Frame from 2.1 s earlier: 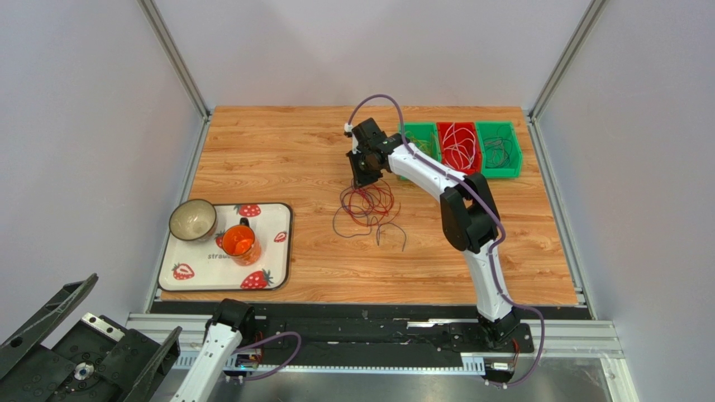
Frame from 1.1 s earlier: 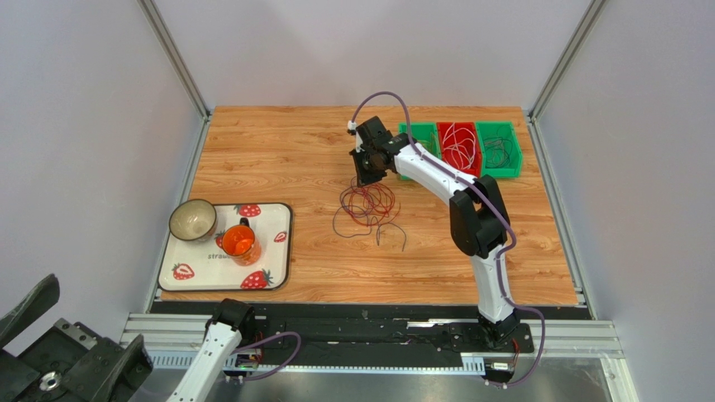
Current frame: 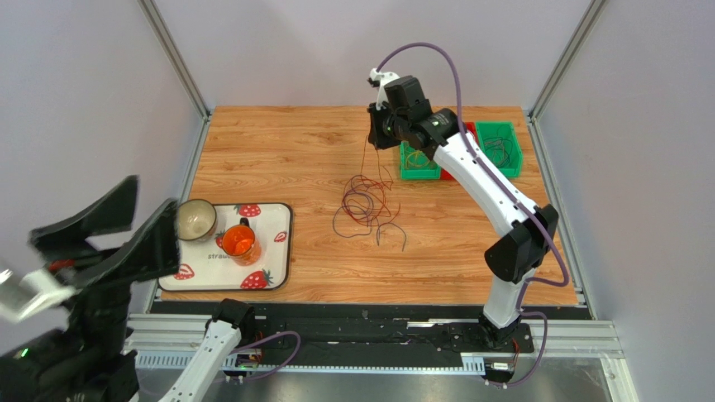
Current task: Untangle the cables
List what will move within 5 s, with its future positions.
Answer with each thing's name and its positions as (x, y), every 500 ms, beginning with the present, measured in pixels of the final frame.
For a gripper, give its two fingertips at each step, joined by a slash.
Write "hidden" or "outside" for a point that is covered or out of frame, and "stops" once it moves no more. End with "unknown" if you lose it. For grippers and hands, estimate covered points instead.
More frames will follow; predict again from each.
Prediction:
long red cable: (373, 186) (379, 167) (393, 145) (402, 133) (404, 136) (405, 146) (398, 144) (399, 154) (388, 127) (390, 162) (403, 155)
robot's left gripper: (135, 173)/(172, 193) (262, 195)/(289, 192) (312, 209)/(336, 208) (346, 196)/(371, 197) (382, 177)/(404, 180) (388, 172)/(388, 172) (374, 116)/(374, 116) (390, 126)/(390, 126) (388, 62)/(388, 62) (395, 80)/(395, 80) (402, 95)/(402, 95)
robot's right gripper: (371, 140)/(371, 140) (383, 102)/(383, 102) (409, 61)/(409, 61) (416, 56)/(416, 56) (427, 56)/(427, 56) (440, 70)/(440, 70) (426, 104)/(426, 104) (407, 155)/(407, 155) (408, 174)/(426, 166) (439, 183)/(459, 164) (408, 154)/(431, 130)

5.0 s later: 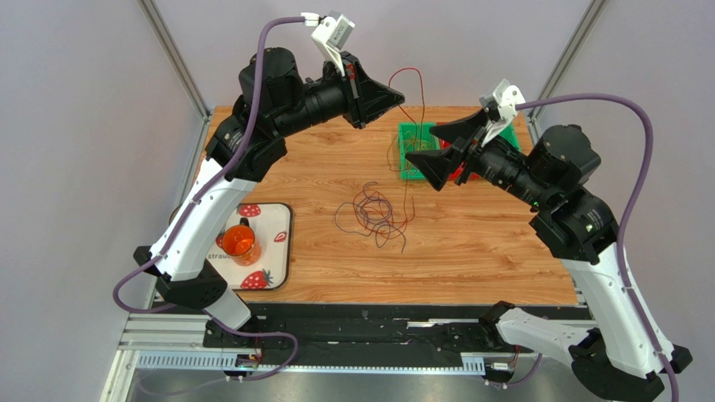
long red cable: (404, 154) (404, 174) (408, 164) (428, 119) (446, 97) (477, 71) (500, 55) (506, 50) (513, 47) (506, 53) (492, 64)
robot's left gripper: (402, 96)/(402, 96) (406, 102)/(406, 102) (405, 103)/(406, 104) (334, 149)/(355, 156) (303, 210)/(326, 215) (286, 227)/(315, 233) (251, 230)/(282, 232) stops
robot's right gripper: (407, 153)/(429, 129) (402, 135)/(419, 117) (411, 123)/(411, 123) (433, 79)/(433, 79) (461, 22)/(461, 22) (500, 5)/(500, 5) outside outside outside (523, 3)/(523, 3) (501, 33)/(501, 33)

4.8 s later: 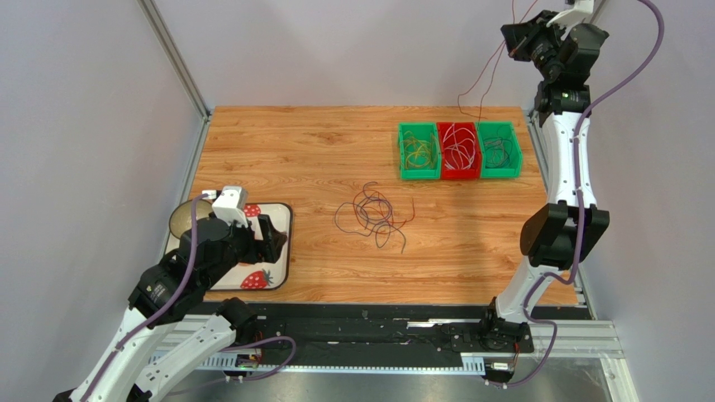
long red cable: (494, 60) (485, 72) (475, 92) (470, 112) (468, 127) (464, 135) (460, 140) (457, 144) stops
robot's right gripper: (507, 26)/(507, 26) (495, 41)/(495, 41) (476, 61)/(476, 61) (474, 80)/(474, 80) (482, 100)/(482, 100) (473, 109)/(473, 109) (460, 124)/(460, 124) (450, 138)/(450, 138) (449, 145)/(449, 145) stops

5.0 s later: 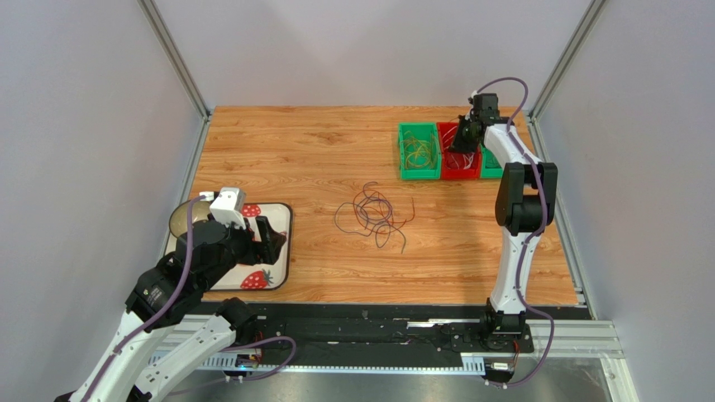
robot's left gripper: (255, 233)/(285, 236) (255, 233)/(285, 236) (255, 233)/(285, 236) (257, 233)/(287, 236) (295, 230)/(319, 232) (329, 224)/(350, 223) (351, 209)/(368, 201) (358, 214)/(370, 202) (367, 210)/(375, 200) (375, 203)/(375, 203) (370, 187)/(370, 187)
robot's right gripper: (451, 150)/(451, 151) (452, 152)/(458, 154) (458, 124)/(470, 127) (462, 122)/(475, 126) (425, 170)/(436, 173) (416, 195)/(427, 197) (421, 199)/(433, 201) (426, 204)/(438, 206) stops

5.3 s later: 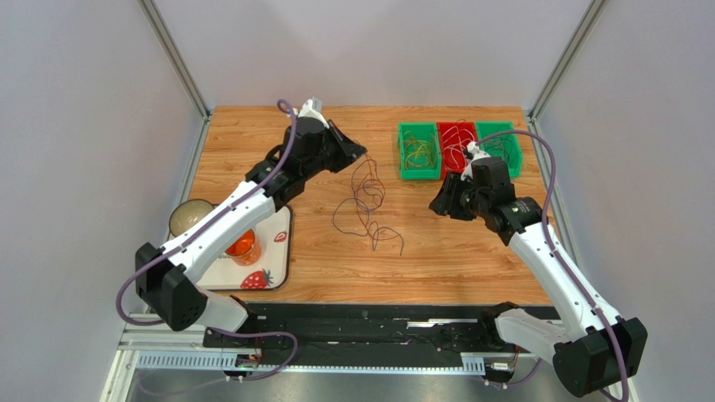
shorter red cable: (370, 193) (373, 118) (372, 131) (380, 192) (392, 222) (395, 244) (394, 256) stops
robot's left gripper: (364, 150)/(364, 150) (359, 89)/(359, 89) (347, 73)/(347, 73) (375, 184)/(375, 184) (393, 210)/(393, 210) (395, 228)/(395, 228) (388, 237)/(388, 237) (386, 240)/(386, 240) (384, 240)/(384, 240) (383, 239)/(383, 239) (381, 229)/(384, 239)
robot's right gripper: (431, 206)/(442, 208) (432, 198)/(444, 200) (438, 195)/(450, 196) (437, 195)/(449, 197) (421, 200)/(432, 198) (410, 212)/(417, 202) (403, 211)/(407, 201) (393, 219)/(395, 210) (388, 230)/(388, 223) (387, 232)/(387, 232) (389, 229)/(389, 229)

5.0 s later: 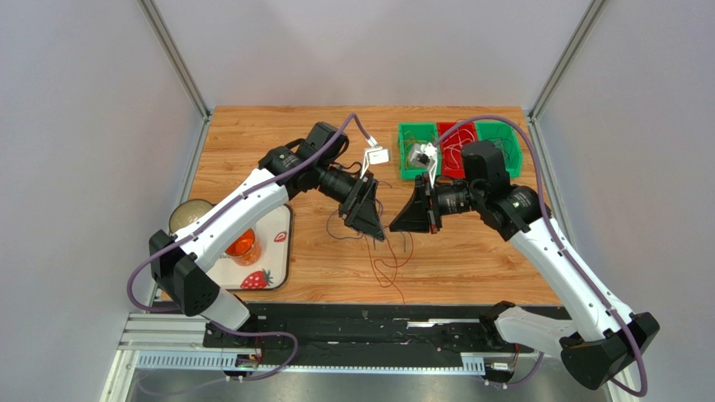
shorter red cable: (391, 259) (399, 231) (410, 183) (451, 134) (466, 117) (473, 101) (476, 88) (467, 94) (470, 68) (474, 84) (473, 80)
robot's left gripper: (380, 228)/(384, 238) (331, 190)/(352, 199) (285, 210)/(311, 215) (261, 229)/(288, 234) (253, 232)/(280, 234) (242, 230)/(270, 230) stops
robot's right gripper: (389, 228)/(389, 228) (406, 195)/(406, 195) (440, 140)/(440, 140) (486, 65)/(486, 65) (517, 33)/(517, 33) (517, 22)/(517, 22) (509, 12)/(509, 12) (501, 15)/(501, 15) outside (507, 26)/(507, 26) (506, 12)/(506, 12)

